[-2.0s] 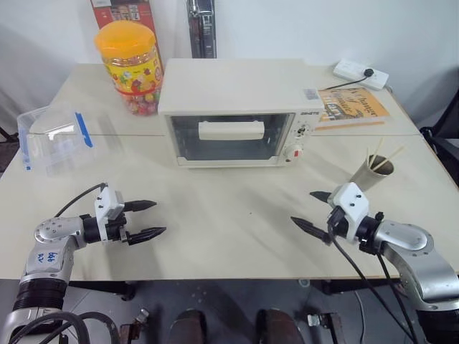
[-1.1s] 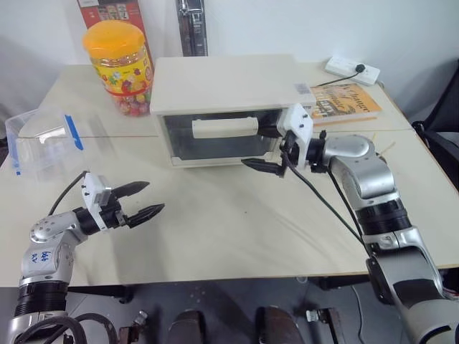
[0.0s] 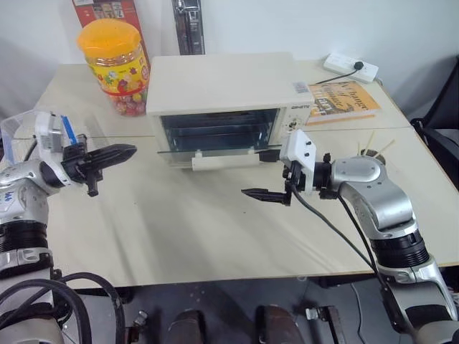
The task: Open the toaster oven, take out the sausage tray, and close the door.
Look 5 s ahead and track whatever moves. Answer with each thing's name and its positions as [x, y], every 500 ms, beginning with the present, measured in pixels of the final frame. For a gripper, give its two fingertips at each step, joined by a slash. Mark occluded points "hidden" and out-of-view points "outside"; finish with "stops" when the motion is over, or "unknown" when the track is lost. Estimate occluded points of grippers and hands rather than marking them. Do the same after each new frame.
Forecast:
white toaster oven: [229, 109] [230, 108] [240, 108] [238, 108] [232, 107] [227, 107] [227, 108] [227, 108] [226, 109] [221, 110] [219, 111]
glass oven door with white handle: [222, 157] [225, 162] [233, 177] [230, 190] [226, 191] [223, 191] [223, 191] [222, 192] [215, 193] [207, 194] [206, 194]
metal baking tray: [219, 109] [220, 108] [229, 108] [228, 108] [222, 107] [218, 107] [218, 108] [217, 111] [215, 113] [210, 117] [208, 118]
left gripper: [136, 147]/[137, 150] [174, 149]/[176, 153] [183, 172]/[185, 174] [186, 188]/[189, 193] [179, 168]/[187, 184] [167, 164]/[183, 186] [168, 158]/[185, 180] [167, 140]/[186, 161] [173, 125]/[193, 143] [177, 120]/[199, 135] [176, 119]/[198, 134]
right gripper: [250, 154]/[241, 191] [252, 172]/[242, 206] [292, 199]/[284, 232] [279, 156]/[266, 187] [239, 141]/[230, 167] [231, 122]/[226, 151] [227, 117]/[223, 144] [228, 123]/[226, 134] [228, 128]/[227, 132] [227, 129]/[226, 133] [224, 129]/[223, 133]

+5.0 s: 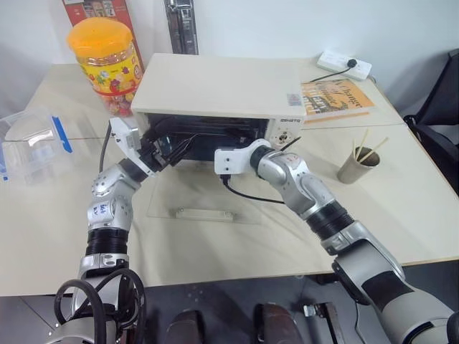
white toaster oven: [219, 111] [212, 112] [210, 111] [210, 111] [210, 111] [216, 110] [220, 110] [222, 110] [227, 110] stops
metal baking tray: [208, 118] [202, 120] [201, 125] [202, 131] [200, 131] [205, 132] [207, 142] [210, 162] [204, 170] [200, 175] [199, 180]
red sausage: hidden hidden hidden [196, 119] [195, 118] [200, 119] [200, 127] [198, 150] [188, 156] [182, 160] [180, 165]
red sausage: hidden hidden hidden [227, 119] [226, 120] [231, 120] [233, 125] [232, 143] [222, 146] [217, 147] [215, 151]
left gripper: [176, 119]/[198, 134] [174, 118]/[195, 133] [172, 116]/[196, 128] [171, 115]/[197, 126] [171, 115]/[196, 128] [170, 125]/[187, 143] [169, 125]/[186, 143] [157, 135]/[174, 155] [149, 159]/[161, 170] [151, 181]/[157, 183] [169, 186]/[169, 190]
right gripper: [224, 129]/[223, 133] [217, 130]/[216, 133] [214, 138]/[213, 141] [213, 147]/[213, 150] [206, 145]/[205, 148] [208, 145]/[207, 148] [209, 157]/[210, 161] [213, 179]/[214, 183] [207, 187]/[209, 190] [207, 192]/[208, 195] [208, 196]/[209, 199]

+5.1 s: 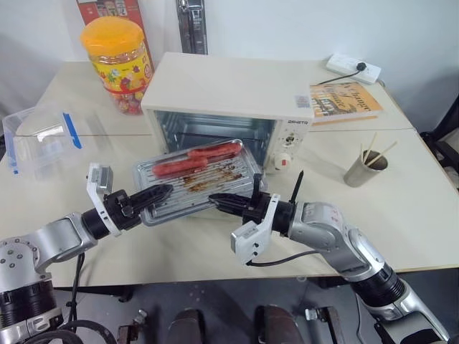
white toaster oven: [227, 110] [229, 110] [228, 110] [230, 111] [233, 111] [236, 112] [236, 112] [238, 112] [237, 111] [237, 111] [243, 110]
glass oven door with white handle: [211, 193] [212, 193] [211, 193] [213, 193] [215, 193] [217, 193] [218, 183] [223, 141] [223, 137] [223, 136] [228, 137]
metal baking tray: [199, 181] [200, 183] [202, 192] [181, 198] [156, 204] [119, 205] [83, 208] [84, 212] [143, 206] [186, 206] [220, 210]
red sausage: [180, 166] [184, 168] [189, 178] [167, 187] [141, 195] [104, 200] [66, 208] [68, 209] [130, 195] [174, 192] [210, 195]
red sausage: [214, 151] [217, 152] [219, 162] [195, 165] [167, 168] [128, 167] [87, 171] [90, 176] [160, 173] [210, 183] [248, 195]
left gripper: [173, 187]/[171, 191] [176, 188]/[175, 191] [184, 197]/[183, 199] [166, 205]/[165, 208] [145, 214]/[145, 217] [113, 218]/[114, 221] [80, 225]/[81, 228] [80, 227]/[81, 230] [131, 216]/[130, 218] [167, 212]/[166, 214] [197, 212]/[195, 214]
right gripper: [209, 196]/[209, 199] [212, 198]/[213, 201] [204, 191]/[209, 233] [229, 200]/[231, 230] [255, 210]/[256, 222] [267, 213]/[268, 215] [257, 203]/[258, 205] [254, 170]/[255, 172] [264, 173]/[265, 175] [281, 193]/[282, 195] [297, 202]/[297, 209]

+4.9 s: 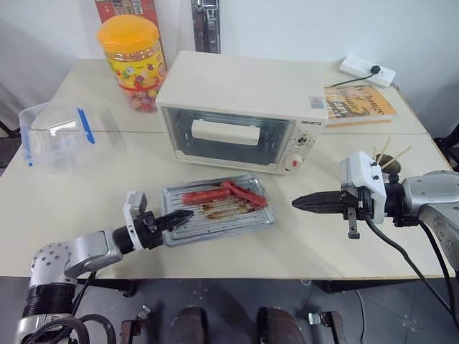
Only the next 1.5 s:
white toaster oven: [242, 110] [250, 111] [255, 112] [239, 111]
glass oven door with white handle: [227, 137] [235, 137] [239, 137] [224, 136]
metal baking tray: [217, 209] [233, 211] [238, 209] [226, 211]
red sausage: [207, 195] [224, 196] [232, 193] [223, 196]
red sausage: [245, 193] [263, 202] [270, 203] [257, 206]
left gripper: [194, 212]/[192, 214] [209, 209]/[208, 211] [217, 204]/[214, 207] [201, 193]/[194, 201]
right gripper: [292, 203]/[293, 205] [318, 197]/[315, 227] [336, 192]/[328, 222] [335, 186]/[326, 217]

